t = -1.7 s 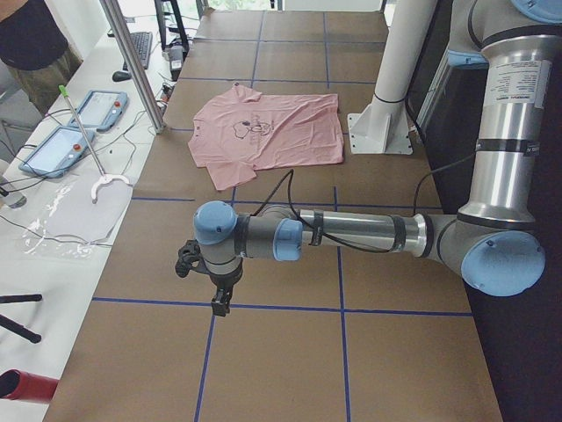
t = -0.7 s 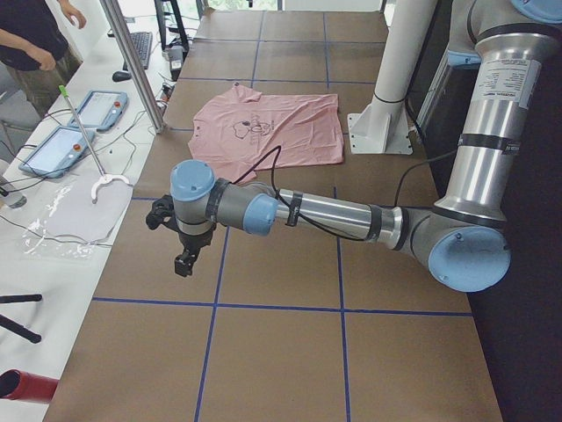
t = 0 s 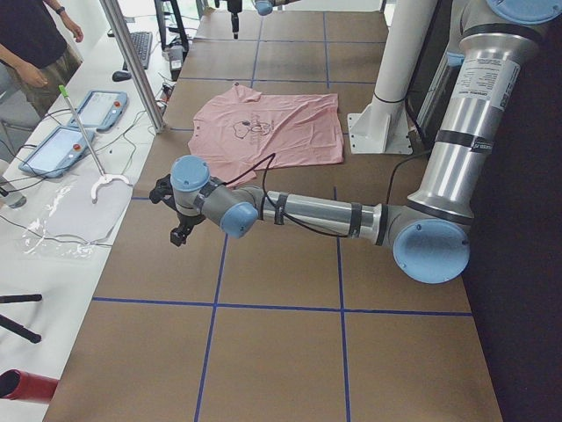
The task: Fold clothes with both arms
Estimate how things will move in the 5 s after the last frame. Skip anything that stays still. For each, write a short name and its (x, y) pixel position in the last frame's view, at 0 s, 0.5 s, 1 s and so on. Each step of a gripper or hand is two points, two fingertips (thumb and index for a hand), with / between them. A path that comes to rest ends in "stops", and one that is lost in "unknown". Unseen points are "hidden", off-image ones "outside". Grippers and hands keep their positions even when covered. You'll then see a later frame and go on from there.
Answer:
human hand on the left: (44, 76)/(45, 85) (33, 76)/(34, 84) (21, 76)/(23, 84) (10, 76)/(13, 83) (39, 36)/(44, 47) (41, 28)/(47, 40) (40, 22)/(48, 36) (39, 19)/(50, 36) (42, 23)/(51, 41) (48, 31)/(53, 47) (51, 36)/(55, 49)
human hand on the right: (75, 37)/(78, 42) outside outside outside (49, 20)/(55, 35) (48, 19)/(54, 34) (43, 14)/(50, 31) (41, 11)/(47, 30) (46, 17)/(51, 34) (55, 26)/(57, 38) (55, 30)/(58, 40)
robot's left gripper: (183, 241)/(203, 219) (182, 236)/(199, 214) stops
robot's right gripper: (237, 40)/(235, 34) (231, 67)/(232, 60) (234, 83)/(235, 75) (239, 90)/(240, 81) (239, 90)/(240, 82) (237, 88)/(237, 82) (236, 86)/(237, 84) (237, 87)/(237, 82) (238, 88)/(238, 82) (238, 86)/(238, 85) (236, 83)/(236, 82)

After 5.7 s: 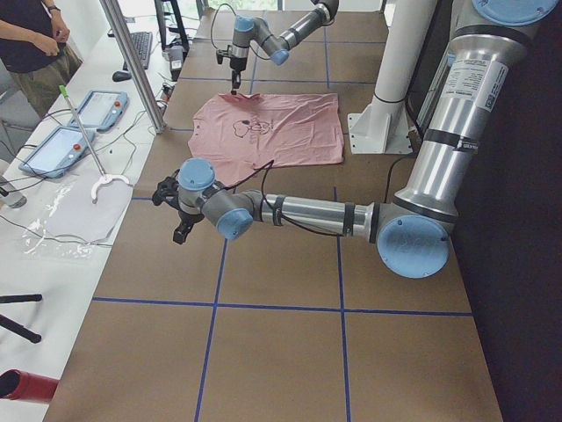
human hand on the left: (55, 42)/(57, 52) (50, 42)/(52, 53) (45, 57)/(45, 68) (41, 69)/(40, 79) (39, 61)/(41, 70) (38, 53)/(42, 62) (41, 47)/(45, 56) (48, 42)/(52, 53) (52, 37)/(56, 49) (53, 33)/(57, 44) (53, 30)/(58, 41)
robot's left gripper: (183, 239)/(198, 217) (184, 242)/(199, 219) (182, 232)/(195, 210) (203, 208)/(207, 187) (227, 196)/(226, 179) (224, 195)/(224, 179) (223, 195)/(222, 180) (222, 196)/(222, 181) (222, 192)/(221, 181) (221, 189)/(221, 184) (222, 180)/(222, 180)
robot's right gripper: (234, 96)/(234, 95) (226, 111)/(226, 109) (228, 111)/(228, 104) (240, 81)/(243, 72) (245, 68)/(247, 58) stops

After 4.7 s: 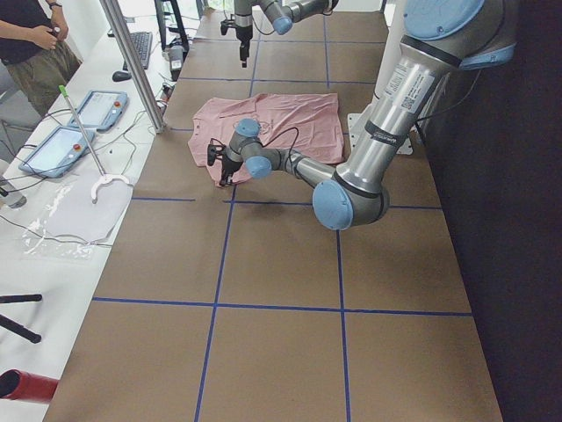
human hand on the left: (53, 31)/(57, 42) (53, 29)/(58, 41) (54, 27)/(59, 39) (54, 25)/(61, 38) (54, 28)/(58, 42) (53, 32)/(54, 46) (53, 38)/(53, 51) (53, 46)/(51, 58) (51, 56)/(49, 67) (48, 66)/(47, 76) (46, 64)/(45, 75)
human hand on the right: (54, 29)/(59, 40) (55, 31)/(60, 41) (57, 33)/(61, 43) (59, 35)/(61, 45) (57, 37)/(60, 46) (56, 39)/(58, 47) (56, 34)/(59, 42) (58, 31)/(61, 38) (60, 34)/(63, 41) stops
robot's left gripper: (222, 187)/(222, 184) (223, 168)/(223, 168) (226, 140)/(226, 139) (223, 136)/(223, 135) (230, 139)/(228, 123) (252, 142)/(253, 125) (265, 145)/(267, 127) (269, 143)/(269, 125) stops
robot's right gripper: (245, 68)/(248, 59) (245, 68)/(247, 59) (246, 69)/(248, 59) (247, 69)/(249, 60) (248, 70)/(250, 61) (266, 68)/(269, 61) (306, 80)/(309, 72) (330, 96)/(332, 87) (332, 99)/(333, 90) stops

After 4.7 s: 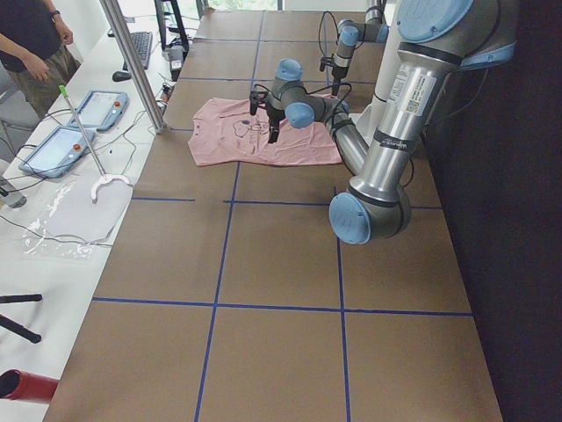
pink T-shirt: (267, 130) (267, 130) (267, 130) (267, 130) (267, 130) (266, 130) (266, 130) (266, 130) (266, 130) (270, 131) (279, 133)
human hand on the left: (47, 69)/(46, 80) (45, 61)/(45, 72) (42, 52)/(44, 63) (41, 52)/(43, 62) (45, 60)/(45, 70) (52, 70)/(50, 79) (56, 76)/(56, 84) (61, 81)/(61, 88) (59, 90)/(60, 97) (54, 98)/(55, 105) (53, 102)/(53, 109)
human hand on the right: (62, 39)/(66, 45) (58, 33)/(62, 40) (54, 28)/(57, 36) (55, 26)/(57, 34) (60, 31)/(62, 38) (65, 40)/(68, 45) (67, 51)/(71, 56) (70, 61)/(74, 67) (68, 71)/(72, 77) stops
robot's left gripper: (270, 143)/(271, 124) (270, 143)/(271, 125) (270, 144)/(271, 126) (279, 148)/(278, 130) (323, 155)/(315, 140) (339, 163)/(329, 151) (341, 167)/(332, 155) (341, 166)/(333, 157) (337, 160)/(337, 160) (335, 155)/(335, 155) (339, 153)/(339, 153)
robot's right gripper: (333, 101)/(334, 91) (333, 100)/(334, 94) (332, 97)/(332, 96) (330, 96)/(330, 95) (325, 93)/(325, 93) (324, 95)/(324, 94) (324, 94)/(324, 94) (323, 94)/(323, 94) (323, 94)/(323, 94) (323, 93)/(323, 93) (329, 89)/(329, 89)

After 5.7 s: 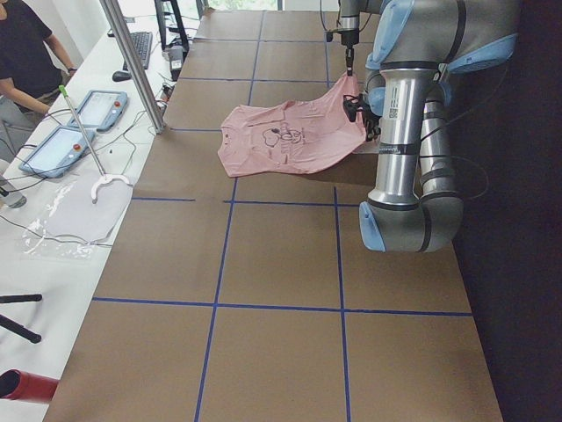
pink T-shirt: (292, 135) (281, 137) (271, 139) (264, 140) stops
human hand on the left: (50, 107)/(51, 114) (50, 106)/(51, 113) (51, 104)/(52, 111) (54, 100)/(56, 107) stops
human hand on the right: (69, 73)/(74, 77) (72, 65)/(77, 71) (28, 15)/(23, 14) (16, 6)/(8, 2) (29, 21)/(24, 17) (49, 41)/(48, 40) (69, 61)/(72, 62) (76, 69)/(81, 70) stops
robot's left gripper: (368, 141)/(368, 140) (338, 137)/(337, 137) (284, 147)/(284, 146) (250, 159)/(250, 158) (234, 166)/(234, 166) (233, 168)/(232, 166) (234, 169)/(232, 154) (242, 151)/(240, 133) (248, 143)/(245, 125) stops
robot's right gripper: (349, 76)/(349, 76) (324, 78)/(324, 78) (276, 83)/(276, 83) (242, 89)/(242, 89) (234, 95)/(234, 95) (233, 96)/(234, 96) (235, 97)/(238, 92) (260, 96)/(264, 89) (279, 99)/(282, 90) (288, 105)/(291, 96) (292, 109)/(294, 100)

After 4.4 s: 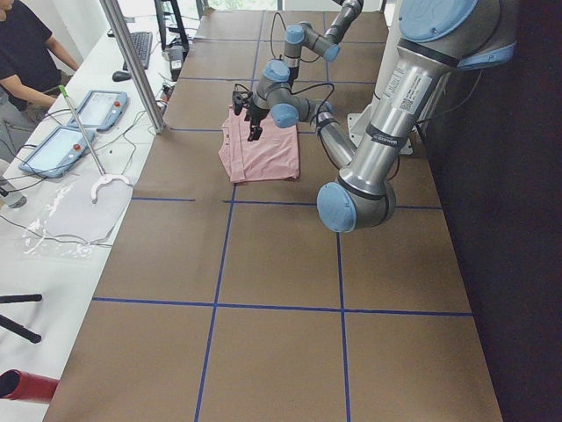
pink T-shirt: (262, 143) (262, 143) (262, 143) (262, 143) (267, 138) (276, 130) (284, 123) (292, 119) (299, 115) stops
human hand on the right: (76, 69)/(80, 70) (76, 69)/(80, 70) (78, 64)/(83, 64) (81, 60)/(87, 56) (90, 50)/(97, 46) (103, 38)/(109, 36) (101, 41)/(107, 40) (84, 59)/(89, 60) (71, 73)/(76, 75) stops
robot's left gripper: (249, 141)/(247, 122) (250, 141)/(247, 122) (250, 141)/(248, 123) (250, 141)/(248, 123) (250, 142)/(248, 123) (250, 141)/(248, 123) (251, 141)/(248, 123) (257, 141)/(255, 123) (290, 143)/(284, 127) (324, 152)/(314, 139) (325, 158)/(315, 146)
robot's right gripper: (287, 104)/(290, 95) (292, 108)/(294, 99) (292, 109)/(294, 102) (292, 108)/(293, 103) (291, 105)/(291, 105) (300, 94)/(300, 94) (328, 84)/(328, 83) (339, 80)/(339, 76) (321, 75)/(323, 68) (306, 69)/(309, 64) (304, 70)/(307, 65)

